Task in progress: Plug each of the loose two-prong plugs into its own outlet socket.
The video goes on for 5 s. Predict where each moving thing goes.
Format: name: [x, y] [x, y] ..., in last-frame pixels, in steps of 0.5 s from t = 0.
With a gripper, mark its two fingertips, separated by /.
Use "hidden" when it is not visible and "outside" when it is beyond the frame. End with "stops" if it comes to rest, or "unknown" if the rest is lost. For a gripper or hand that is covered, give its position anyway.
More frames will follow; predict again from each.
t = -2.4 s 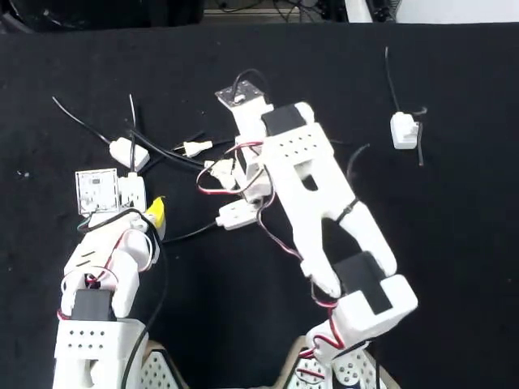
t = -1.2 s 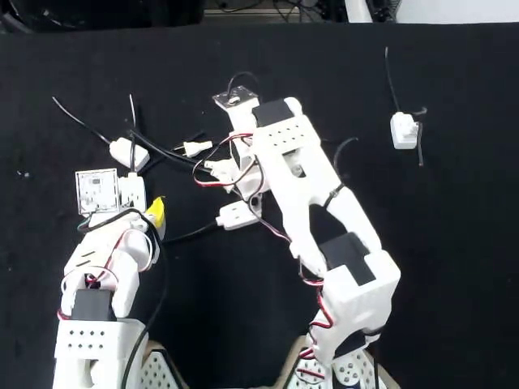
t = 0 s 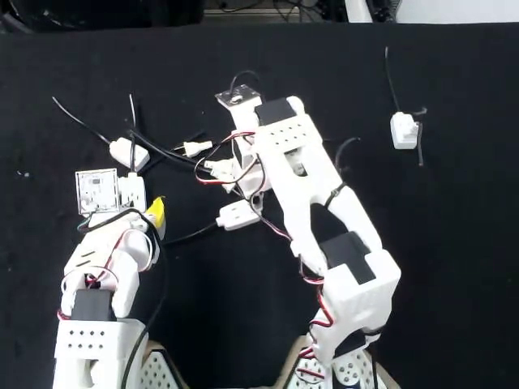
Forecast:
white outlet socket with black cord: [238, 214] [235, 214] [235, 214] [219, 220] [232, 216] [260, 212] [299, 216] [309, 229] [311, 232] stops
white two-prong plug with black cord: [258, 199] [251, 199] [250, 199] [234, 207] hidden hidden hidden [327, 224] [328, 226] hidden hidden
right gripper: [251, 193]/[264, 203] [245, 192]/[258, 203] [244, 191]/[257, 203] [229, 199]/[242, 211] [244, 197]/[257, 209] [276, 195]/[287, 208] [317, 202]/[327, 215] [322, 214]/[332, 228] [326, 218]/[332, 234] stops

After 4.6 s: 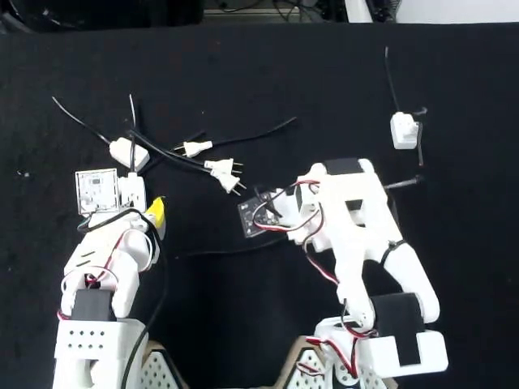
white outlet socket with black cord: [311, 232] [311, 233] [318, 244] [324, 257] [323, 252] [322, 247] [321, 243] stops
right gripper: [328, 217]/[332, 234] [328, 217]/[333, 234] [332, 220]/[339, 237] [336, 226]/[345, 241] [337, 226]/[345, 242] [339, 227]/[345, 242] stops

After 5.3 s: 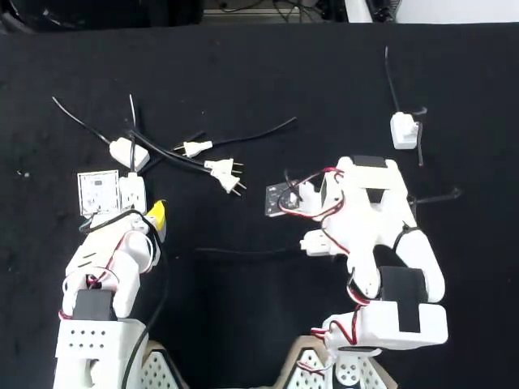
white outlet socket with black cord: [324, 242] [324, 233] [361, 196] [394, 165] [427, 134] [431, 128] stops
right gripper: [344, 225]/[348, 242] [345, 218]/[349, 235] [380, 194]/[380, 211] [412, 165]/[409, 182] [443, 137]/[439, 153] [444, 128]/[444, 147] [436, 124]/[444, 146] [419, 124]/[433, 147] [364, 139]/[383, 151] [308, 154]/[332, 156] [282, 168]/[307, 166]

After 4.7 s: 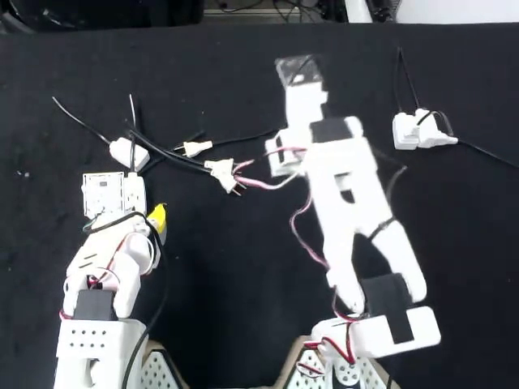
left gripper: [164, 203]/[157, 207] [164, 204]/[157, 208] [164, 206]/[157, 209] [165, 207]/[157, 211] [165, 211]/[158, 214] [138, 196]/[131, 199] [119, 185]/[112, 189] [130, 182]/[114, 185] [143, 181]/[117, 182] [157, 178]/[122, 180] [163, 184]/[129, 185]
right gripper: [289, 159]/[315, 157] [282, 169]/[306, 167] [280, 173]/[304, 170] [277, 176]/[302, 172] [280, 187]/[305, 182] [281, 187]/[305, 182] [281, 186]/[305, 182] [277, 187]/[301, 182] [273, 188]/[298, 183] stops

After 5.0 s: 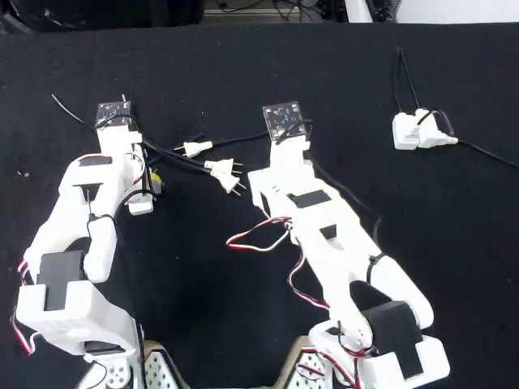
white outlet socket with black cord: [139, 194] [152, 218] [169, 238] [175, 250] [172, 257] [171, 260] [181, 263] [183, 264] [199, 261] [224, 254] [243, 247]
left gripper: [163, 184]/[130, 186] [177, 203]/[148, 206] [196, 232]/[169, 225] [197, 240]/[172, 231] [187, 234]/[162, 228] [166, 231]/[141, 228] [181, 264]/[158, 254] [165, 255]/[143, 247] [180, 261]/[159, 252] [210, 266]/[190, 258] [225, 234]/[203, 233]
right gripper: [270, 189]/[294, 183] [270, 189]/[294, 183] [270, 189]/[294, 183] [270, 189]/[294, 183] [270, 189]/[294, 183] [270, 189]/[294, 183] [270, 189]/[294, 183] [270, 189]/[294, 183] [290, 182]/[315, 179] [305, 177]/[330, 176] [305, 177]/[330, 176]

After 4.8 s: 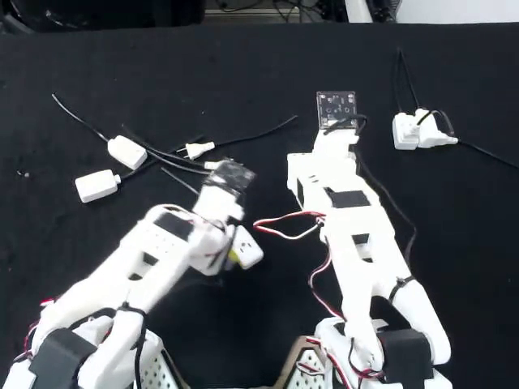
white outlet socket with black cord: [243, 247] [243, 247] [243, 247] [243, 247] [224, 259] [218, 260] [216, 261] [216, 261] [204, 279] [204, 280] hidden
left gripper: [233, 263]/[212, 256] [212, 192]/[190, 199] [214, 191]/[192, 199] [215, 190]/[193, 200] [195, 203]/[181, 209] [173, 188]/[145, 217] [121, 194]/[95, 223] [109, 197]/[84, 224] stops
right gripper: [305, 177]/[330, 176] [305, 177]/[330, 176] [304, 178]/[330, 177] [304, 179]/[329, 177] [297, 182]/[323, 180] [279, 199]/[303, 192] [240, 250]/[258, 234] [234, 261]/[251, 243] [225, 277]/[240, 257] [222, 287]/[234, 265] [225, 296]/[234, 273]

